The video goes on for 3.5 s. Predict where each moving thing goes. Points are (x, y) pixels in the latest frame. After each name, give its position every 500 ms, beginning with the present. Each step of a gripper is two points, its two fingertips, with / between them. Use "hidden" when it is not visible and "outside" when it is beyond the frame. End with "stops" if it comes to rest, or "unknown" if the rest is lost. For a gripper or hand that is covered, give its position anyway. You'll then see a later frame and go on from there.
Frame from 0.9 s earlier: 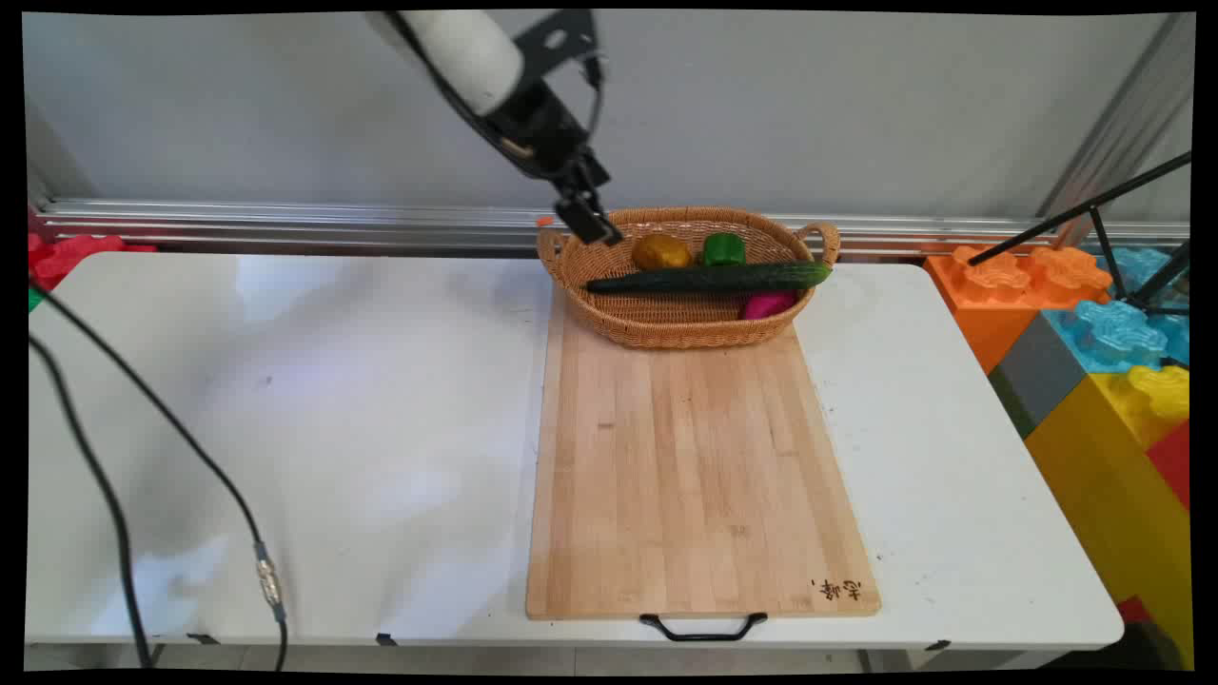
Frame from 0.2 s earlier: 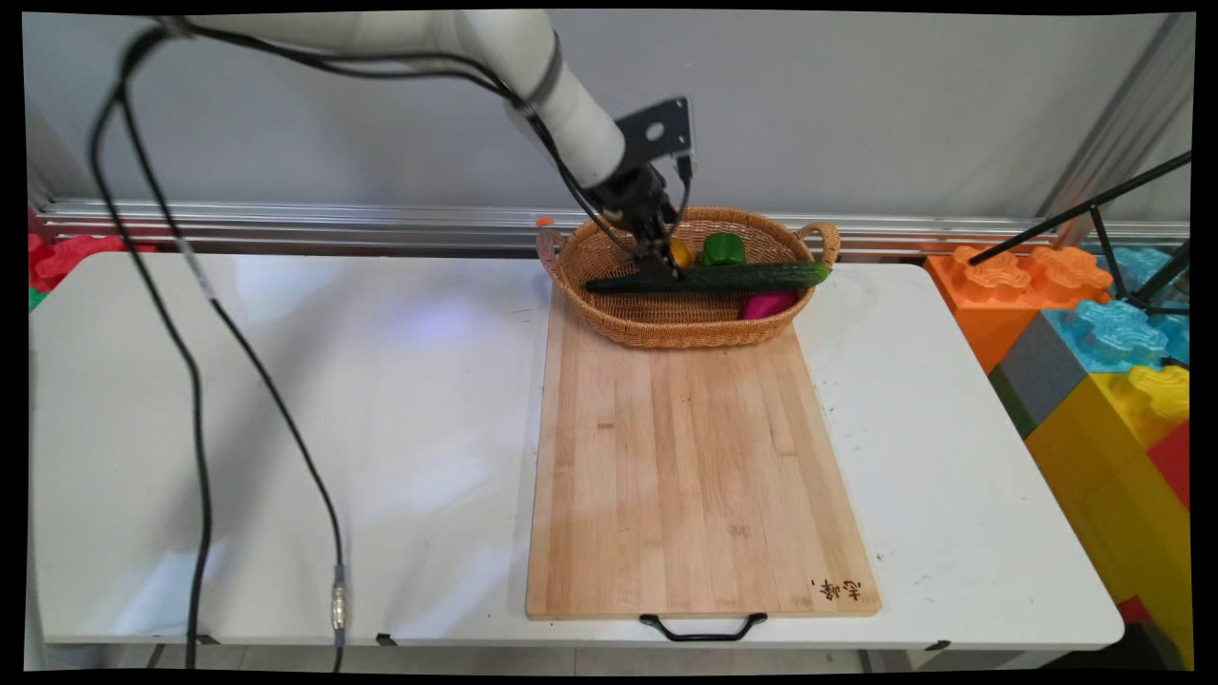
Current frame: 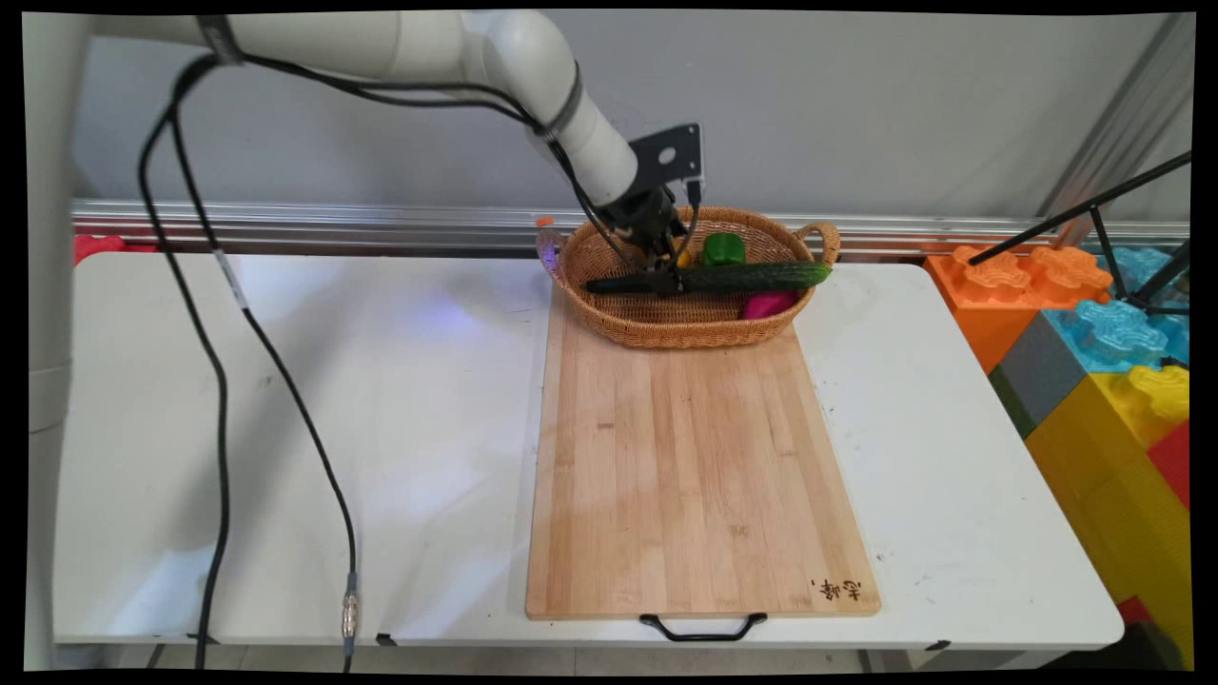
long green cucumber: (710, 280) (710, 280) (713, 276) (721, 274) (724, 284) (719, 317) (704, 373) (700, 392)
black robot gripper: (668, 295)/(670, 268) (673, 300)/(674, 273) (678, 296)/(678, 272) (681, 293)/(681, 270) (681, 306)/(681, 280) (677, 340)/(677, 313) (669, 396)/(669, 366) (668, 415)/(668, 384)

